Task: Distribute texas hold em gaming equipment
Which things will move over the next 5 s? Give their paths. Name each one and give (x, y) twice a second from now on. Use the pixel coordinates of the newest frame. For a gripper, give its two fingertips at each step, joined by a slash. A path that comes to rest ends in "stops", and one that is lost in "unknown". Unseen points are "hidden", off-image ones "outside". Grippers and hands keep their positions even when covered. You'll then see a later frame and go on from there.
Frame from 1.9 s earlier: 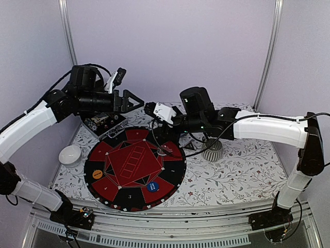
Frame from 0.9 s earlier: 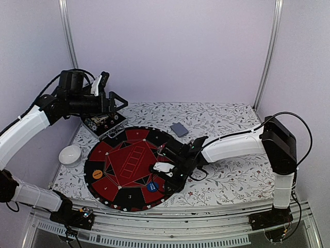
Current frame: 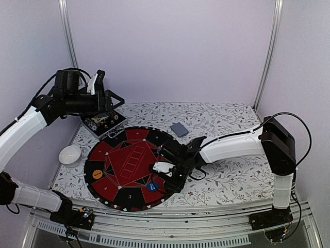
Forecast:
left gripper: (124, 100)/(124, 102) (125, 102)/(125, 104) (123, 102)/(123, 104) (123, 102)/(123, 104) (123, 103)/(123, 105) (123, 103)/(123, 105) (121, 105)/(121, 106) (110, 112)/(112, 114) (98, 120)/(102, 121) (94, 124)/(98, 124) (93, 123)/(98, 125)
right gripper: (166, 189)/(172, 190) (163, 180)/(180, 183) (164, 182)/(178, 185) (163, 185)/(176, 188) (163, 185)/(175, 188) (163, 186)/(175, 189) (163, 182)/(175, 186) (166, 159)/(181, 167) (169, 135)/(187, 148) (170, 126)/(188, 139) (170, 125)/(188, 138)

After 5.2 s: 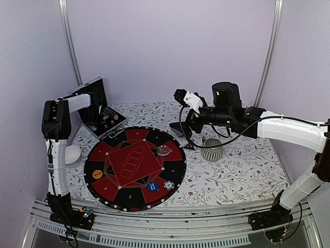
blue and white poker chip stack: (94, 127) (94, 127) hidden hidden hidden hidden hidden (118, 86) (145, 111) stops
left gripper: (93, 123)/(98, 125) (92, 123)/(97, 126) (93, 126)/(97, 129) (94, 126)/(97, 129) (94, 126)/(98, 129) (95, 124)/(99, 128) (108, 101)/(109, 106) (121, 82)/(120, 88) (148, 105)/(146, 108) stops
right gripper: (170, 125)/(188, 138) (169, 125)/(188, 138) (169, 125)/(188, 138) (169, 125)/(188, 138) (170, 126)/(188, 139) (170, 126)/(189, 139) (168, 118)/(188, 132) (166, 110)/(184, 125) (152, 96)/(156, 130) (151, 100)/(153, 121) (151, 105)/(149, 113)

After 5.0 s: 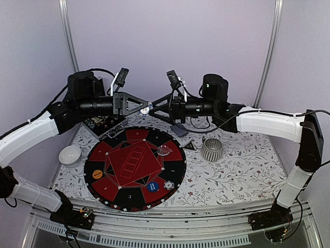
blue and white poker chip stack: (146, 110) (147, 110) (147, 111) (133, 142) (115, 177) (109, 183) (105, 184) (105, 184) (106, 183) (108, 181) (108, 181)
left gripper: (149, 103)/(147, 107) (149, 105)/(147, 108) (149, 107)/(148, 110) (134, 137)/(133, 141) (117, 173)/(114, 178) (110, 179)/(107, 184) (107, 181)/(104, 186) (105, 180)/(102, 187) (103, 178)/(99, 189) (101, 175)/(94, 191) (100, 169)/(90, 187)
right gripper: (151, 104)/(150, 113) (150, 108)/(148, 115) (150, 112)/(147, 117) (154, 117)/(154, 121) (160, 123)/(162, 126) (165, 126)/(166, 129) (168, 127)/(170, 130) stops

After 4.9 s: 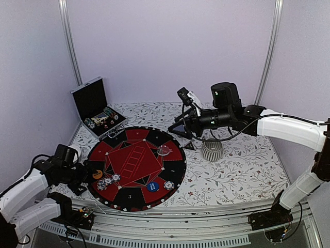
left gripper: (97, 171)/(86, 192) (114, 159)/(109, 164) (122, 171)/(114, 172) (121, 175)/(114, 175) (116, 181)/(109, 180) (115, 173)/(107, 173) (112, 125)/(106, 125) (116, 107)/(111, 107) (117, 114)/(112, 112) (118, 117)/(113, 114) (117, 119)/(113, 116)
right gripper: (168, 128)/(170, 131) (167, 127)/(169, 130) (167, 127)/(169, 130) (167, 128)/(169, 131) (166, 128)/(168, 131) (166, 128)/(168, 131) (174, 117)/(193, 130) (177, 116)/(196, 130) (174, 122)/(193, 134) stops

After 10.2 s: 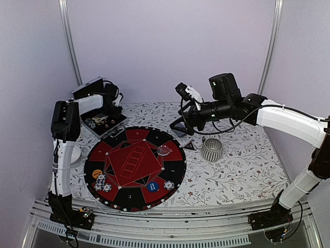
black and orange poker chip stack: hidden hidden (138, 121) (132, 132) (121, 140) (110, 148) (100, 157) (97, 157) stops
left gripper: (117, 118)/(113, 115) (130, 117)/(127, 119) (143, 116)/(141, 123) (137, 128)/(134, 133) (125, 136)/(123, 142) (114, 145)/(111, 150) (103, 154)/(100, 159) (100, 155)/(97, 159) stops
right gripper: (170, 125)/(191, 135) (162, 118)/(170, 136) (154, 110)/(148, 136) (150, 123)/(152, 145) (151, 132)/(160, 151) (153, 142)/(169, 156) (154, 151)/(177, 161) (155, 154)/(180, 163) stops

